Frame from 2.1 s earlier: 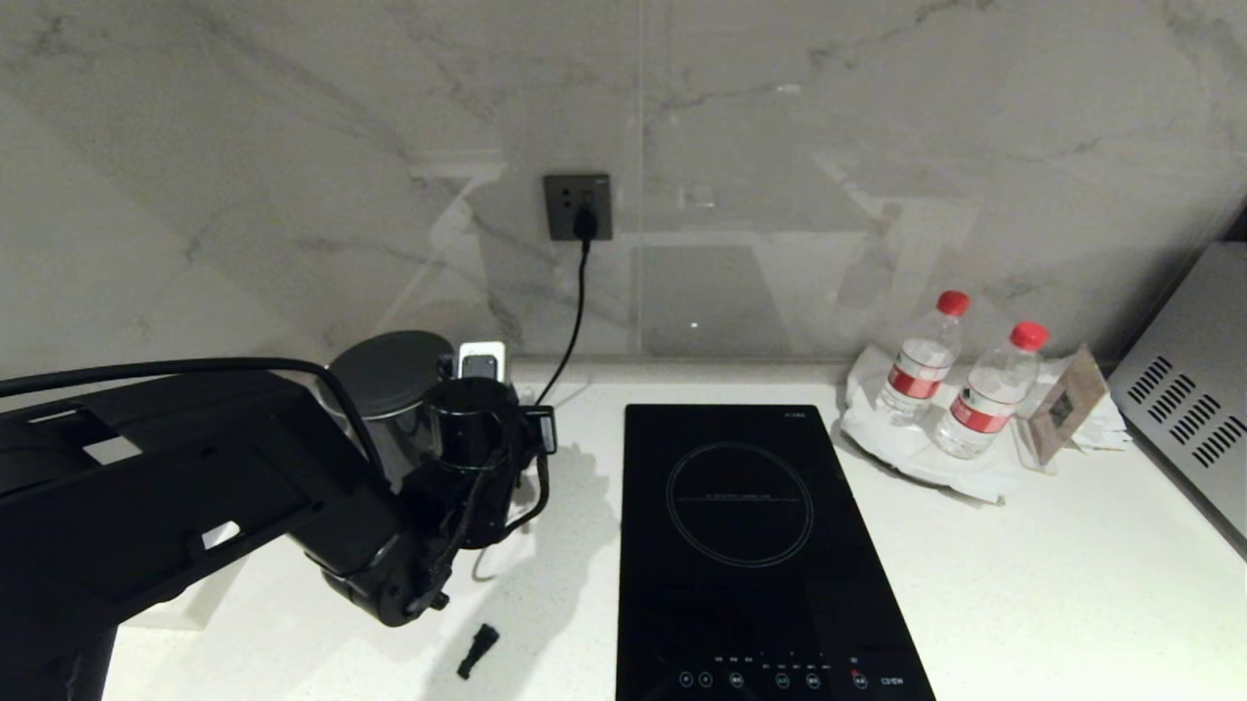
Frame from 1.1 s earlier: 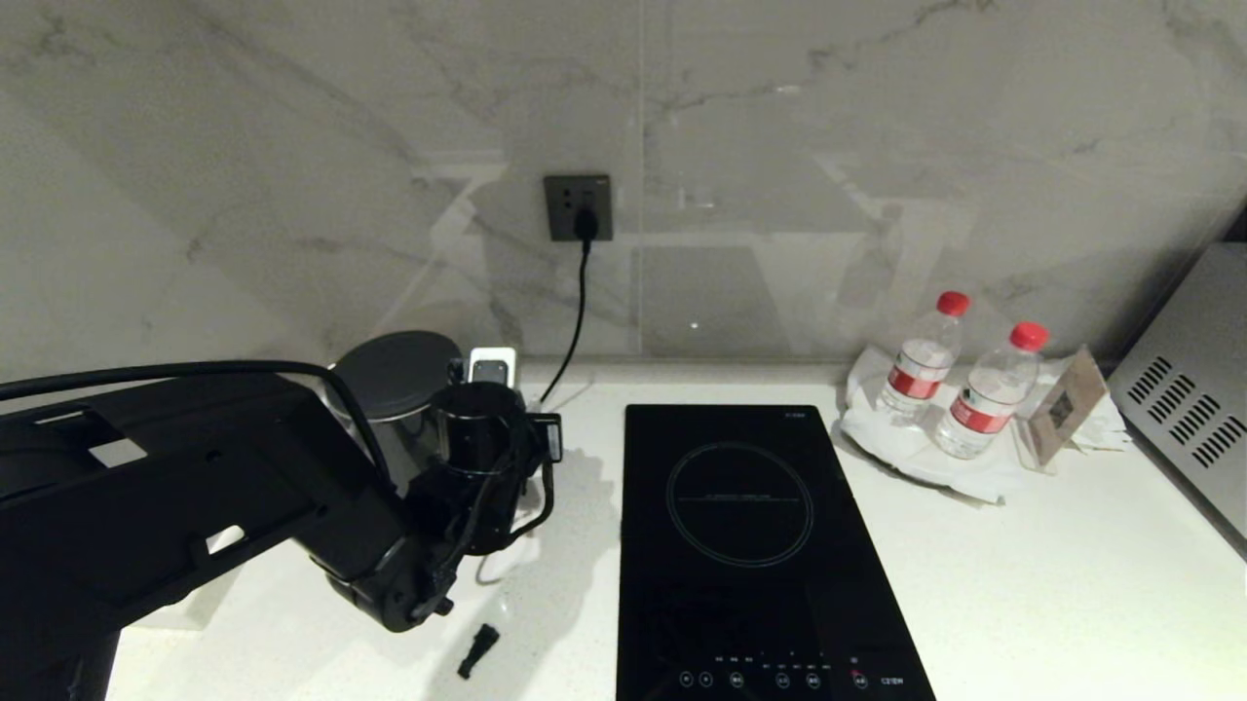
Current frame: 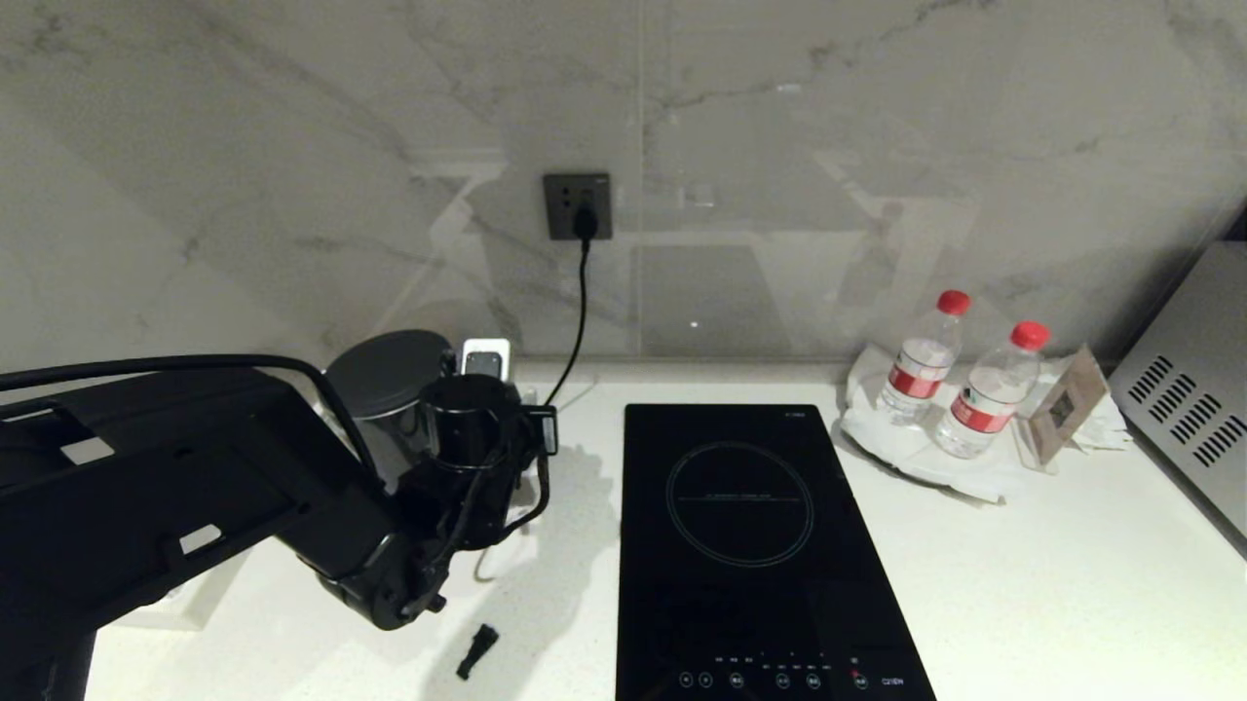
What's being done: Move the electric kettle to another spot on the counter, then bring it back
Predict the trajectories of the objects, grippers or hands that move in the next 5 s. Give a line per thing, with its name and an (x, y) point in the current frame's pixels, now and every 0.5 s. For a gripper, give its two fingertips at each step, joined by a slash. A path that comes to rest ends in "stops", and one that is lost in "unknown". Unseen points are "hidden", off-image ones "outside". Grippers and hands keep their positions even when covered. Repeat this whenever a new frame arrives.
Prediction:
robot's left gripper: (532, 385)/(552, 385) (534, 390)/(554, 390) (535, 392)/(555, 392) (513, 396)/(563, 398) (502, 394)/(575, 396) (496, 403)/(577, 405) (488, 416)/(575, 419) (497, 426)/(587, 432) (506, 444)/(598, 451) (480, 474)/(578, 483) (424, 462)/(534, 468)

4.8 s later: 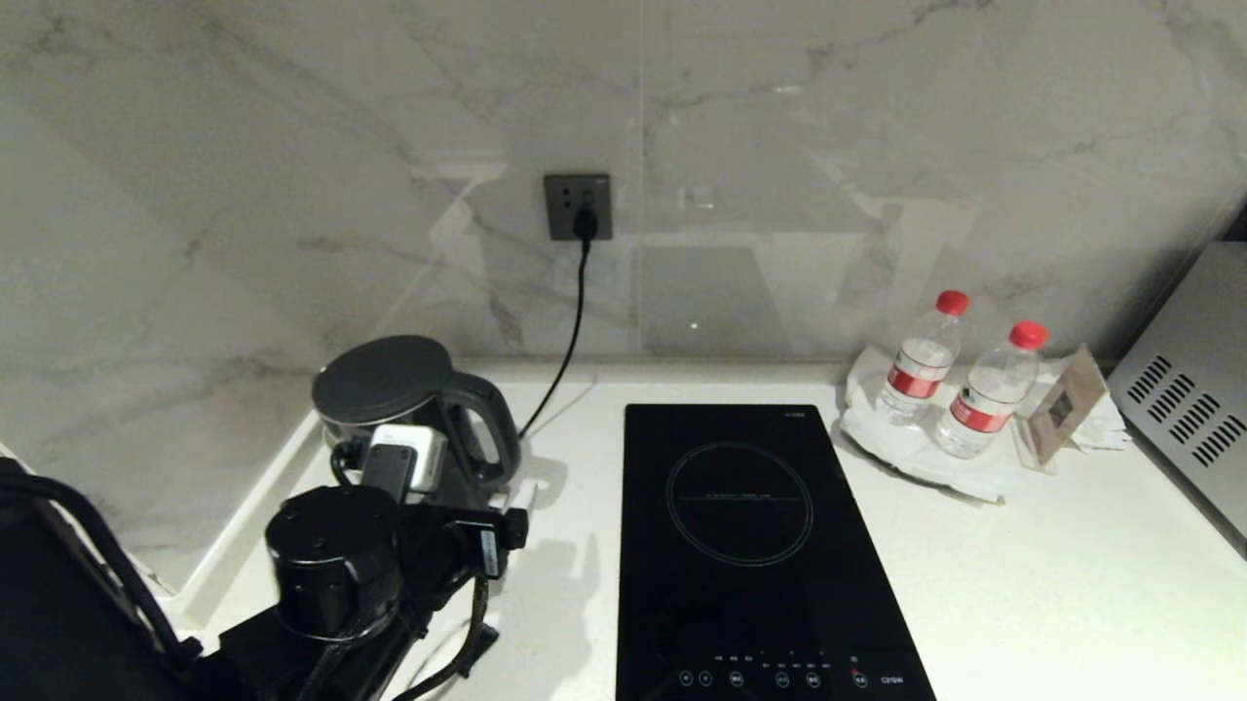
robot's left gripper: (453, 472)/(557, 480) (355, 447)/(479, 454) (75, 466)/(237, 474) outside outside outside outside outside outside stops

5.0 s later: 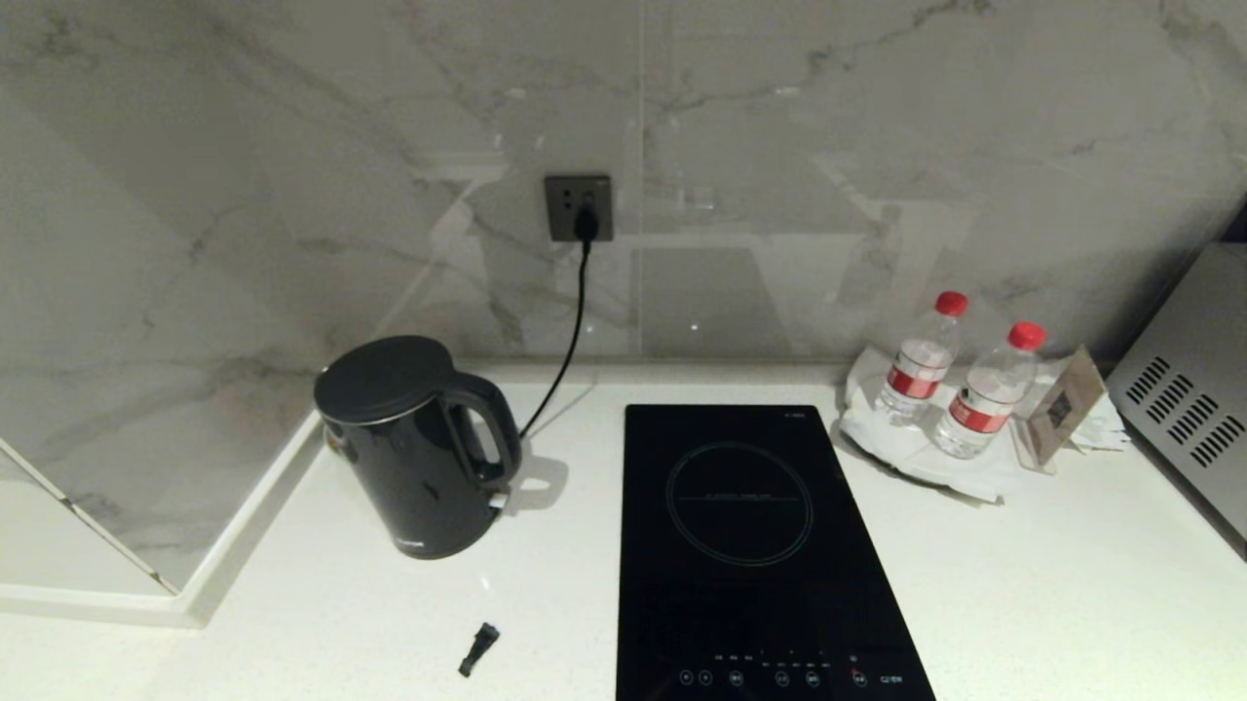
black electric kettle: (417, 446) (428, 457) (444, 473) (445, 475) (446, 476) (445, 476) (442, 471) (429, 458) (406, 440) (380, 425) (368, 418)

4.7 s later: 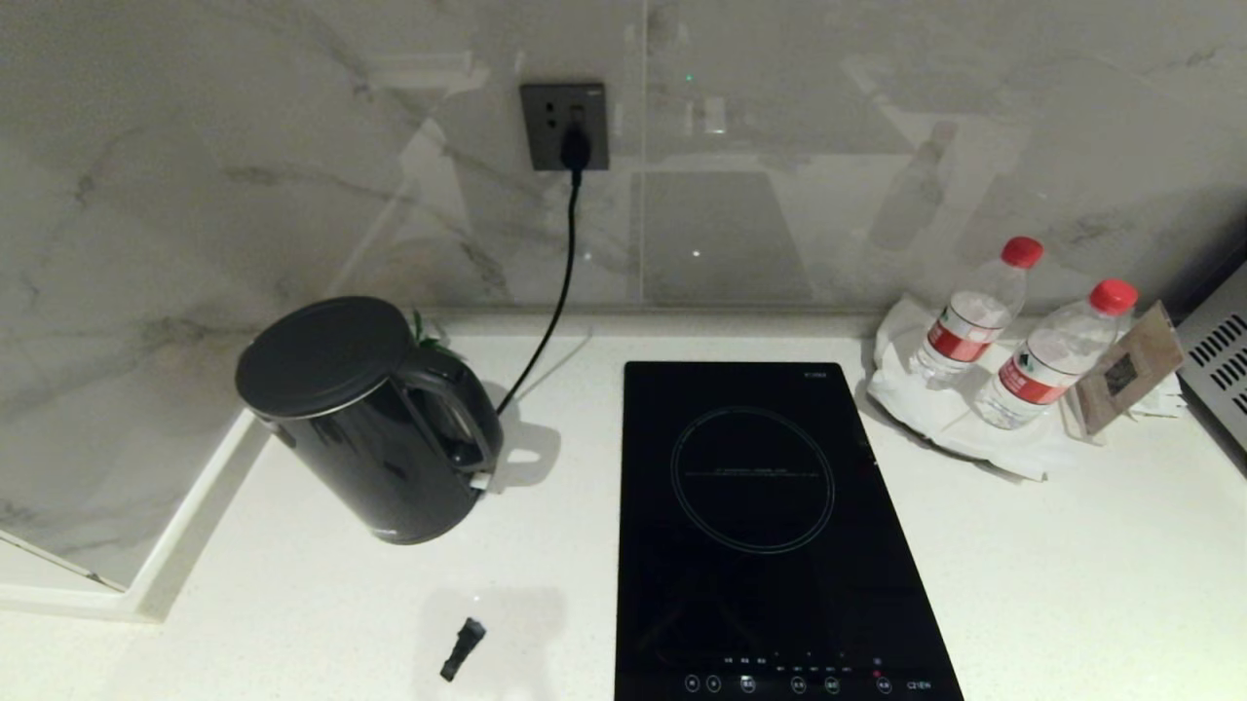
robot's left gripper: outside outside outside (69, 459)/(205, 501) (307, 468)/(416, 525) (412, 540)/(511, 620) (481, 534)/(586, 593) (556, 539)/(662, 588) (566, 512)/(669, 540) (545, 496)/(640, 516) (526, 459)/(621, 476)

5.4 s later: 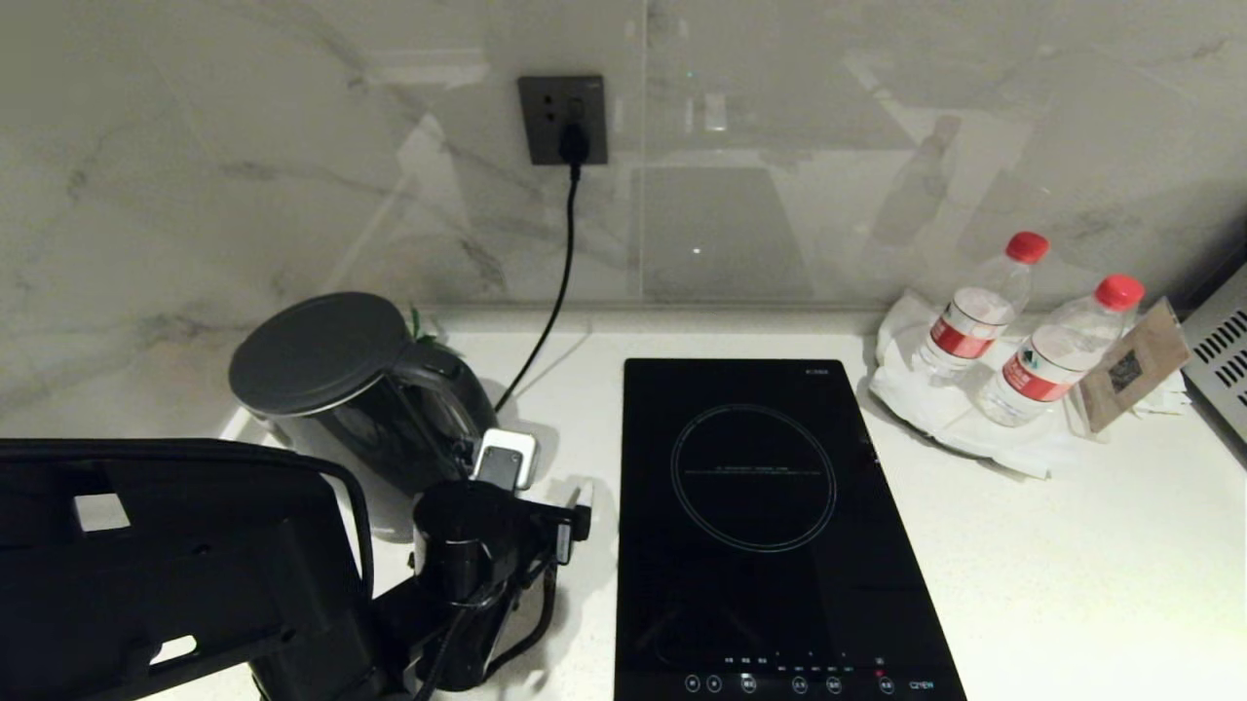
robot's left gripper: (520, 464)/(614, 481) (514, 472)/(606, 488) (512, 477)/(603, 492) (511, 472)/(603, 487) (506, 476)/(600, 493) (501, 501)/(594, 523) (498, 511)/(592, 535) (498, 509)/(591, 532) (514, 504)/(604, 525) (516, 494)/(605, 512) (512, 486)/(602, 503)

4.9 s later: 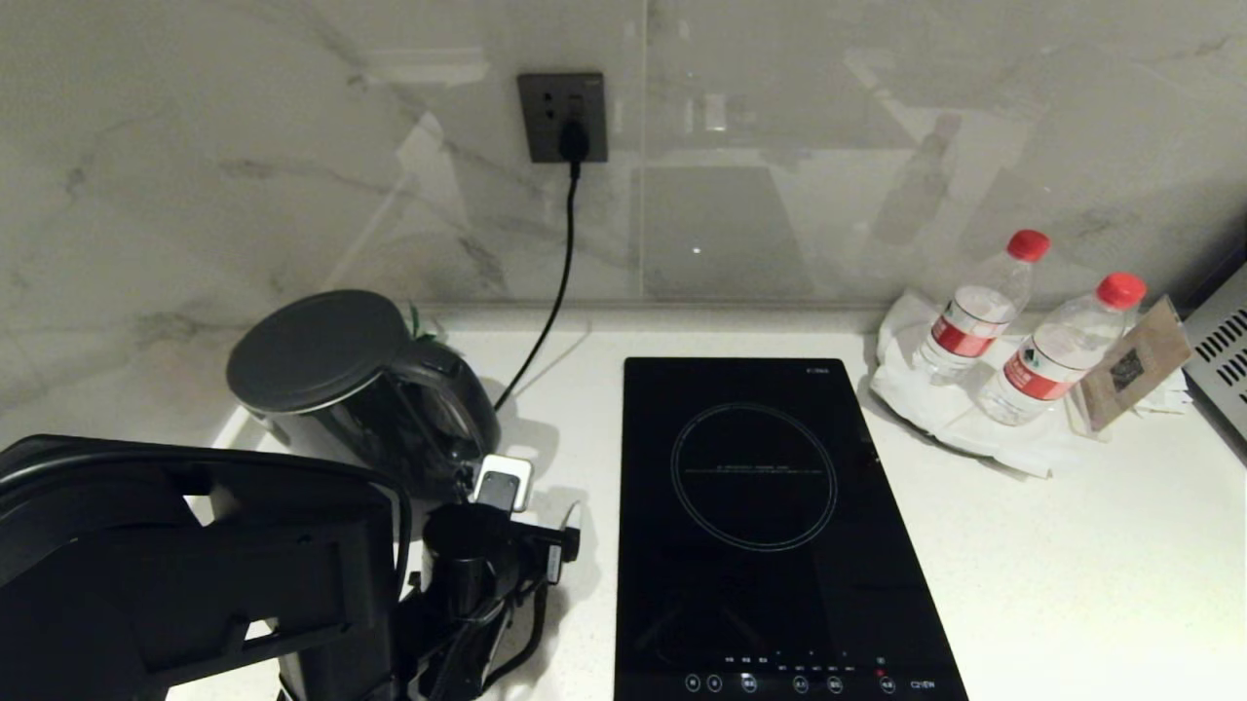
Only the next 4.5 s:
robot's left gripper: (512, 488)/(603, 505) (511, 485)/(601, 502) (501, 514)/(594, 537) (473, 505)/(578, 532) (443, 484)/(556, 509) (439, 477)/(553, 501) (452, 445)/(567, 464) (468, 418)/(582, 432) (476, 392)/(588, 402) (467, 372)/(575, 377)

